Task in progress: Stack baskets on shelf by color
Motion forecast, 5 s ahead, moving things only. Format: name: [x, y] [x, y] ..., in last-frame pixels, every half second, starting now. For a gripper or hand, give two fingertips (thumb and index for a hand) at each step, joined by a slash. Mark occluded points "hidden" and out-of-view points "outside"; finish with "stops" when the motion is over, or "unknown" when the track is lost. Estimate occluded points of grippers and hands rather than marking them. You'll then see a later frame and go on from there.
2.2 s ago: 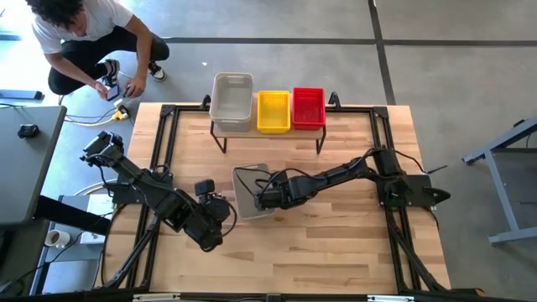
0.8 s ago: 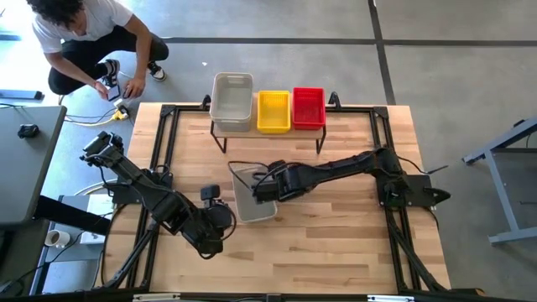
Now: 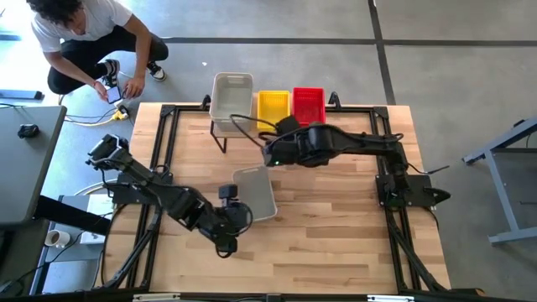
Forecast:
translucent gray plastic basket: [255, 194] [255, 194] [255, 194] [255, 197] [248, 191] [229, 164] [215, 102] [220, 77] [229, 83] [231, 87] [231, 89]
hand on the left: [107, 92]/[108, 102] [109, 93]/[110, 102] [111, 93]/[112, 102] [113, 93]/[114, 101] [113, 83]/[116, 91] [112, 65]/[117, 72] outside outside outside outside outside
hand on the right: [123, 89]/[124, 97] [125, 89]/[126, 98] [129, 91]/[131, 99] [130, 90]/[134, 98] [129, 80]/[133, 88] [135, 61]/[141, 68] outside outside outside outside outside
robot's left gripper: [247, 212]/[248, 224] [255, 214]/[254, 224] [252, 216]/[251, 225] [248, 224]/[248, 225] [236, 224]/[236, 224] [216, 197]/[216, 197] [209, 141]/[209, 141] [215, 102]/[215, 102] [217, 111]/[217, 111] [217, 115]/[217, 115] [218, 116]/[218, 116]
robot's right gripper: [281, 137]/[288, 134] [289, 133]/[295, 129] stops

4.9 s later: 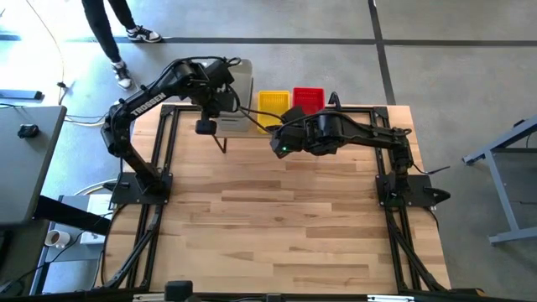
robot's left gripper: [218, 116]/[218, 116] [220, 114]/[219, 116] [219, 111]/[219, 117] [219, 114]/[219, 115] [220, 114]/[220, 114] [223, 116]/[223, 116] [222, 112]/[222, 115] [220, 110]/[220, 117] [220, 116]/[219, 123] [212, 123]/[213, 130] [200, 128]/[202, 134]
robot's right gripper: [290, 130]/[296, 126] [290, 130]/[296, 126] [290, 130]/[296, 126] [290, 129]/[296, 125] [290, 129]/[296, 125] [290, 130]/[296, 126] [289, 132]/[295, 127] [290, 130]/[296, 125] [303, 118]/[309, 113] [316, 126]/[322, 122] [322, 129]/[325, 124]

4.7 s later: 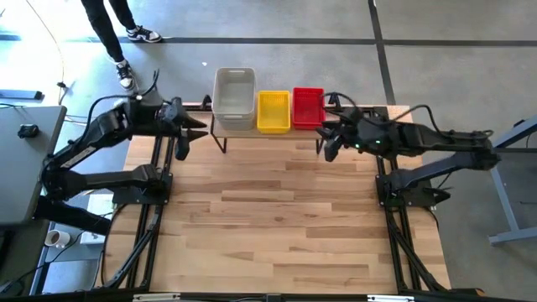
robot's left gripper: [208, 126]/[209, 132] [196, 130]/[198, 135] [199, 134]/[201, 139] [207, 138]/[209, 143] [211, 145]/[212, 150] stops
robot's right gripper: [315, 127]/[320, 123] [329, 129]/[332, 125] [344, 132]/[345, 128] [359, 137]/[360, 132] [345, 152]/[346, 147] [338, 160]/[339, 155] stops

